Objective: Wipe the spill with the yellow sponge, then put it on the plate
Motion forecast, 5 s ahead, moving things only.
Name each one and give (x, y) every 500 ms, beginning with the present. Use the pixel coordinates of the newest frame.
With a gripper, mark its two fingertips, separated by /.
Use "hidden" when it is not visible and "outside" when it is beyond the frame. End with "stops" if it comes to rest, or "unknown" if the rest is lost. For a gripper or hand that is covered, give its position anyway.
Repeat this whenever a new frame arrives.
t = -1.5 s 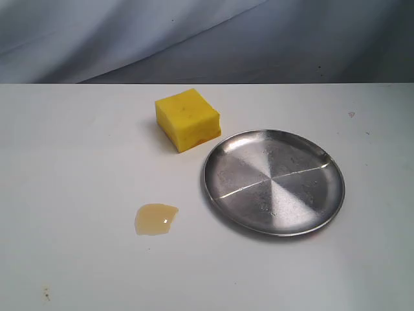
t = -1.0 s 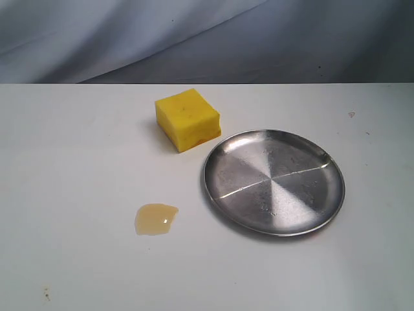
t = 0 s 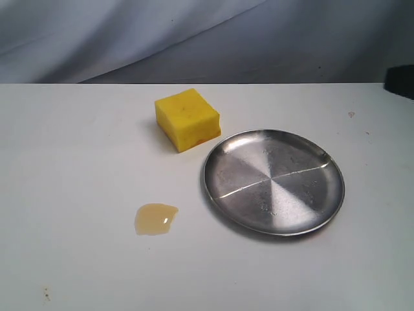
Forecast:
yellow sponge: (188, 120) (188, 120) (188, 120) (186, 115) (183, 108) (181, 102) (145, 154) (142, 188) (147, 205) (143, 219) (148, 223)
robot's right gripper: (393, 75)/(393, 75) (246, 77)/(246, 77) (192, 83)/(219, 79) (193, 114)/(218, 110) (201, 123)/(208, 122) (200, 103)/(203, 102) (157, 137)/(160, 135) (148, 195)/(152, 193) (159, 203)/(161, 201) (151, 232)/(153, 229) (169, 220)/(170, 217)

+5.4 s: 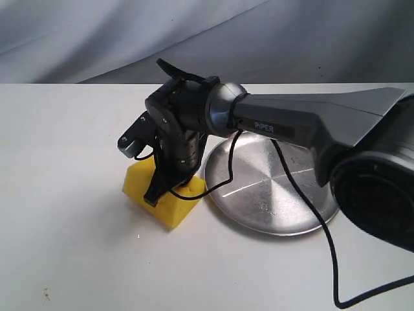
yellow sponge: (164, 191) (153, 263) (152, 224) (143, 206) (156, 245) (184, 236) (153, 202) (171, 234) (213, 196) (271, 131) (285, 150)
robot's right gripper: (177, 187)/(179, 185) (149, 276)/(151, 273) (175, 220)/(177, 218) (153, 197)/(155, 195) (159, 243)/(161, 241) (213, 244)/(215, 241) (153, 193)/(155, 191) (159, 226)/(162, 224) (218, 202)/(220, 200) (300, 112)/(303, 111) (285, 149)/(303, 145)

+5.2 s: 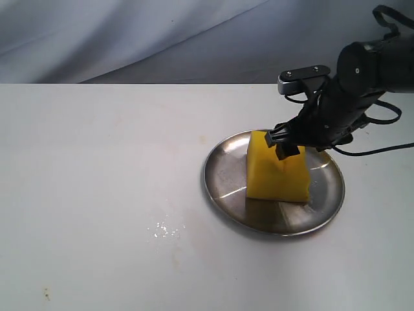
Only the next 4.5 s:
robot's right gripper: (278, 155)/(313, 148) (331, 135)/(340, 134) (403, 124)/(403, 124) outside outside outside stops

